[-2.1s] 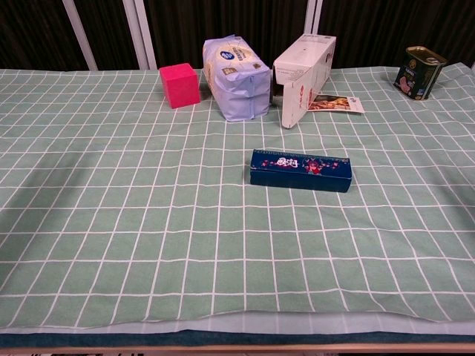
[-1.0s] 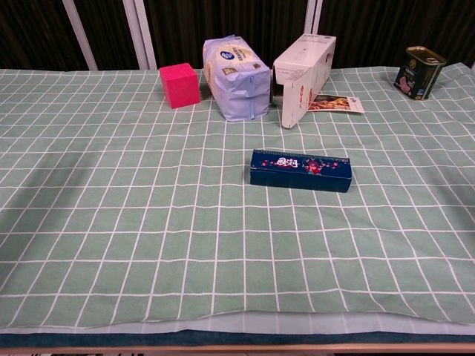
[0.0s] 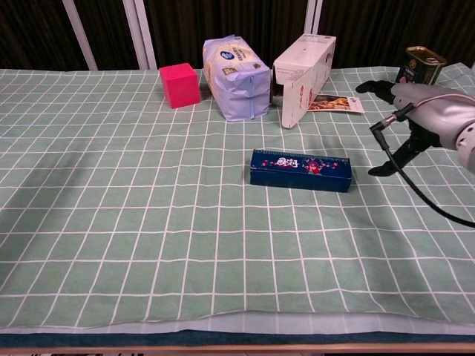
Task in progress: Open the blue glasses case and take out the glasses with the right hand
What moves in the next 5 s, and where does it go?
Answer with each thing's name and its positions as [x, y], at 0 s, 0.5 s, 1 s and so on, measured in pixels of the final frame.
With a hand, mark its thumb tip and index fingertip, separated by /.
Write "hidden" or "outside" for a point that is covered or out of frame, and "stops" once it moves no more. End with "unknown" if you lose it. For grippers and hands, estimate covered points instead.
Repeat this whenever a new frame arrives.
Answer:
right robot hand: [370, 173]/[356, 90] [347, 186]/[336, 109] [337, 187]/[327, 112] [332, 185]/[322, 111] [308, 185]/[295, 140] [294, 183]/[279, 144] [285, 187]/[269, 149] [283, 186]/[267, 151] [284, 185]/[267, 151] [287, 179]/[271, 147] [292, 168]/[277, 139]

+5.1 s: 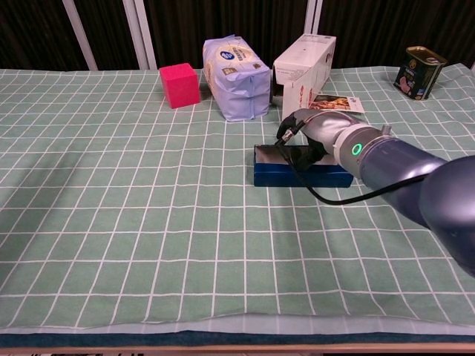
blue glasses case: [303, 166] [302, 161] [302, 161] [302, 161] [293, 167] [282, 182] [304, 196] [331, 201] [341, 197] [346, 193] [347, 193]
wire-framed glasses: hidden hidden hidden hidden hidden hidden [320, 187] [338, 184] [344, 178] [347, 175] [347, 174]
right robot hand: [292, 167]/[278, 138] [297, 138]/[280, 97] [302, 155]/[284, 110] [294, 194]/[278, 156] [287, 209]/[269, 175] [304, 224]/[284, 199] [358, 226]/[339, 202] [389, 210]/[372, 192] [395, 196]/[380, 179] [396, 181]/[381, 166] [387, 168]/[372, 148]

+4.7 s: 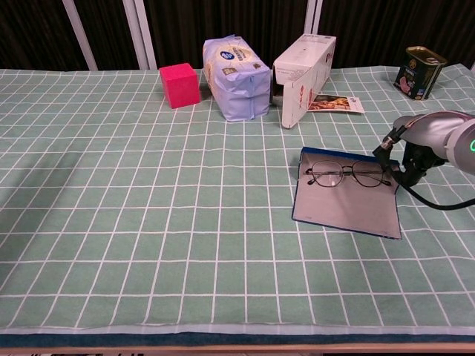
blue glasses case: [347, 193] [347, 193] [347, 193] [347, 193] [347, 193] [347, 193] [347, 193] [346, 194] [344, 191] [335, 182] [318, 178]
wire-framed glasses: [347, 174] [347, 174] [347, 174] [347, 174] [347, 174] [347, 174] [347, 174] [347, 175] [343, 172] [330, 162] [317, 162]
right robot hand: [393, 174]/[379, 159] [381, 162]/[366, 139] [372, 162]/[364, 136] [364, 162]/[358, 145] [359, 163]/[354, 152] [357, 163]/[354, 154] [358, 163]/[355, 154] [357, 164]/[354, 155] [353, 161]/[351, 151] [342, 150]/[337, 139] [328, 148]/[321, 135]

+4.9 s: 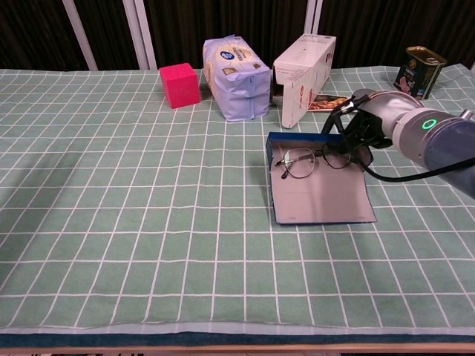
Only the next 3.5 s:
blue glasses case: [320, 178] [311, 177] [306, 175] [299, 163] [289, 156] [269, 158] [254, 158] [250, 155]
wire-framed glasses: [318, 159] [312, 171] [313, 179] [326, 187] [329, 191] [329, 199] [328, 203] [328, 203]
right robot hand: [330, 148]/[323, 135] [320, 146]/[314, 134] [315, 143]/[309, 132] [310, 132]/[306, 119] [299, 124]/[294, 112] [278, 125]/[273, 114] [259, 123]/[257, 99] [259, 130]/[262, 74]

